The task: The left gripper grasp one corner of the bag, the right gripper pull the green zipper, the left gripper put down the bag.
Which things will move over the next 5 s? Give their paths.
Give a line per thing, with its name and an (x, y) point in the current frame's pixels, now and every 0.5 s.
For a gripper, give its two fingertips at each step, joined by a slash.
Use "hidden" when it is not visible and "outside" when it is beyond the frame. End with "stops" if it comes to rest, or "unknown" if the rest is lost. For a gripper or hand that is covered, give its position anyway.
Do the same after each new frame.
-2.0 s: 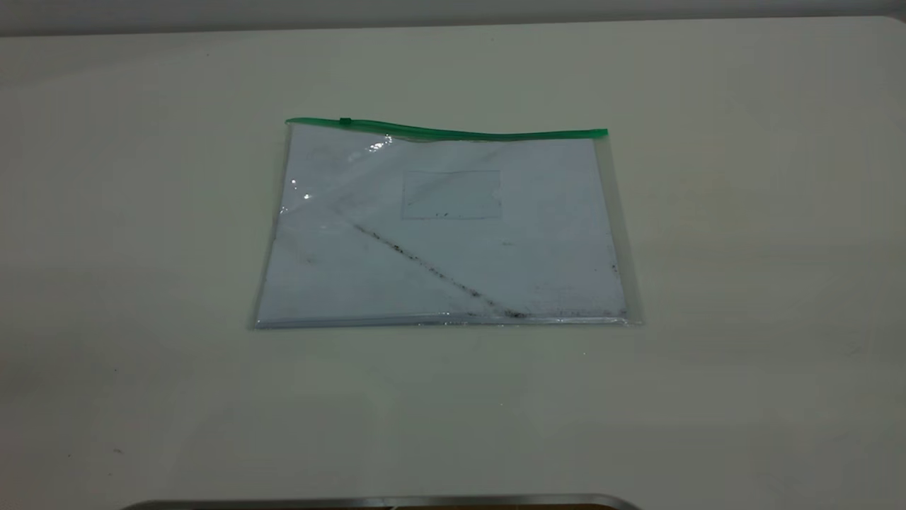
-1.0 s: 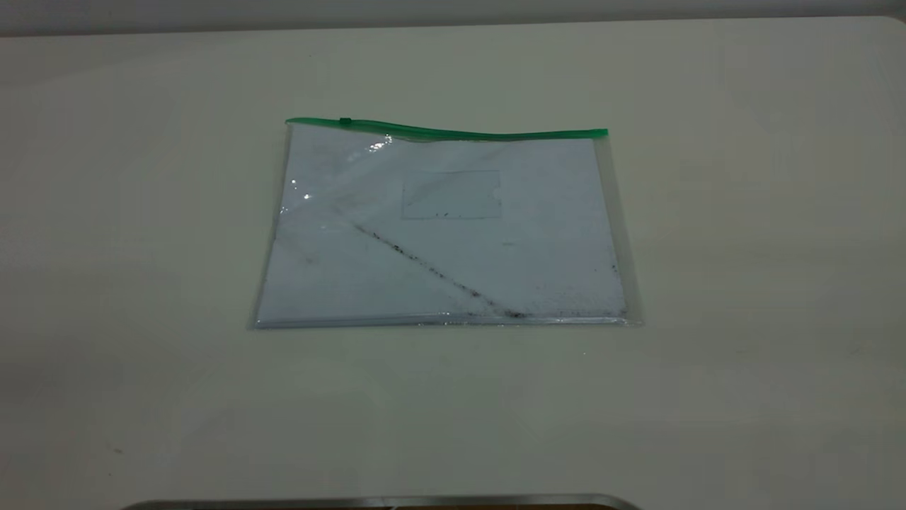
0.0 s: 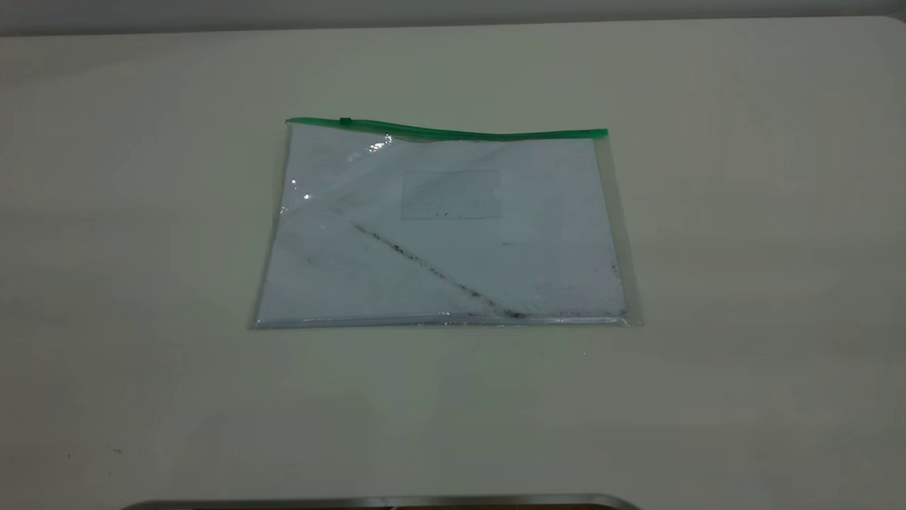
clear document bag with green zip strip: (446, 228) (446, 228) (446, 228) (446, 228) (446, 228) (446, 228) (446, 226) (444, 228) (435, 250) (455, 285) (484, 299)
green zipper slider: (345, 122) (345, 122) (345, 122) (345, 122) (345, 122) (345, 121) (347, 115) (361, 101) (394, 83) (449, 102) (496, 118)
robot's left gripper: outside outside outside (160, 69)/(205, 58) (219, 117)/(256, 103) (270, 150)/(305, 140) (317, 164)/(346, 155) (340, 144)/(342, 145) (349, 110)/(348, 112) (418, 140)/(415, 143) (457, 145)/(455, 149)
robot's right gripper: outside outside outside outside outside outside outside outside (858, 10)/outside (608, 90)/(648, 66) (510, 123)/(542, 103)

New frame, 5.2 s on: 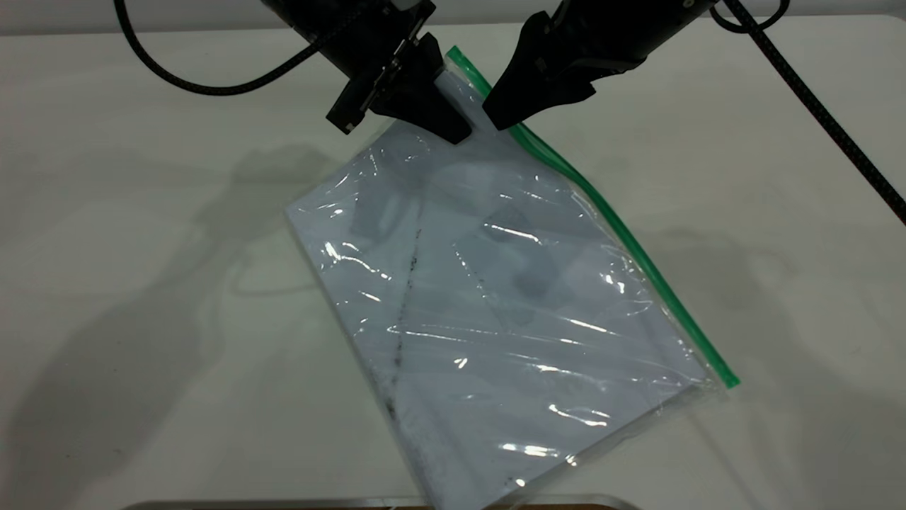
clear document bag with green zip strip: (493, 296) (504, 293) (504, 293) (504, 287) (499, 274) (488, 256) (474, 237) (480, 245) (489, 255) stops
green zipper slider: (508, 115) (519, 113) (515, 116) (519, 112) (522, 104) (511, 93) (494, 79) (501, 88) (513, 97) (517, 100) (511, 96)
robot's left gripper: (468, 133)/(466, 137) (480, 130)/(478, 134) (481, 131)/(479, 135) (480, 130)/(478, 133) (471, 112)/(470, 116) (450, 93)/(448, 96) (431, 86)/(429, 90) (438, 92)/(437, 96) (459, 104)/(458, 108) (459, 105)/(458, 109) (452, 97)/(451, 101)
robot's right gripper: (494, 114)/(526, 96) (485, 130)/(518, 112) (496, 121)/(513, 112) (511, 112)/(517, 109) (519, 106)/(524, 103) (518, 101)/(524, 98) (532, 109)/(538, 106) (486, 86)/(516, 69) (480, 104)/(506, 90) (496, 105)/(504, 101) (500, 105)/(502, 104)

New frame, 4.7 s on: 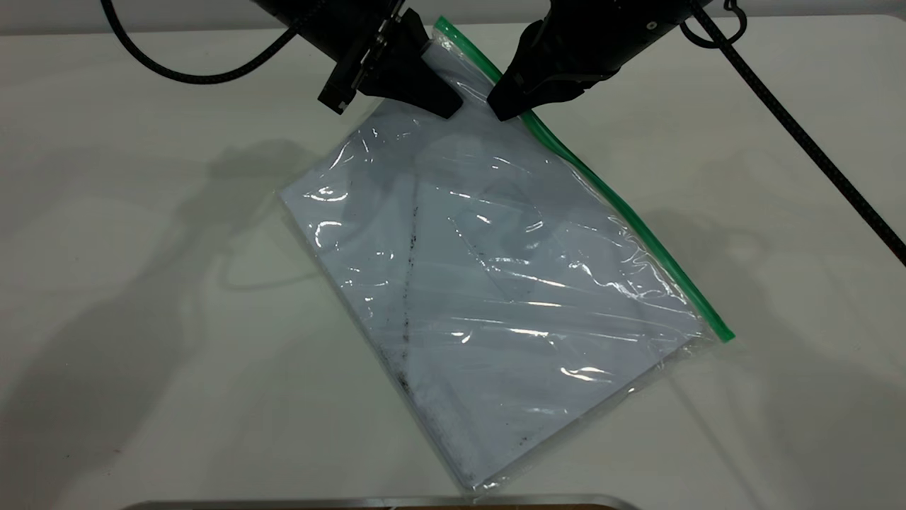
clear document bag with green zip strip: (490, 261) (481, 255) (473, 247) (466, 240) (455, 229) (447, 222) (451, 221) (449, 222) (439, 225) (452, 247) (459, 261)
green zipper slider: (517, 99) (507, 94) (510, 99) (513, 105) (535, 133) (586, 188) (655, 247) (673, 257) (658, 245) (667, 258) (672, 264)
robot's left gripper: (458, 105)/(457, 108) (447, 94)/(446, 97) (435, 87)/(433, 90) (429, 82)/(427, 86) (408, 72)/(407, 75) (393, 65)/(392, 68) (394, 63)/(393, 66) (394, 63)/(393, 66) (384, 72)/(384, 75) (415, 85)/(417, 101) outside
robot's right gripper: (499, 105)/(501, 104) (499, 106)/(501, 105) (497, 104)/(500, 103) (503, 112)/(507, 111) (528, 141)/(532, 138) (568, 194)/(572, 192) (656, 262)/(660, 260) (682, 280)/(686, 278) (648, 258)/(675, 239) (625, 229)/(658, 206) (595, 93)/(630, 68)

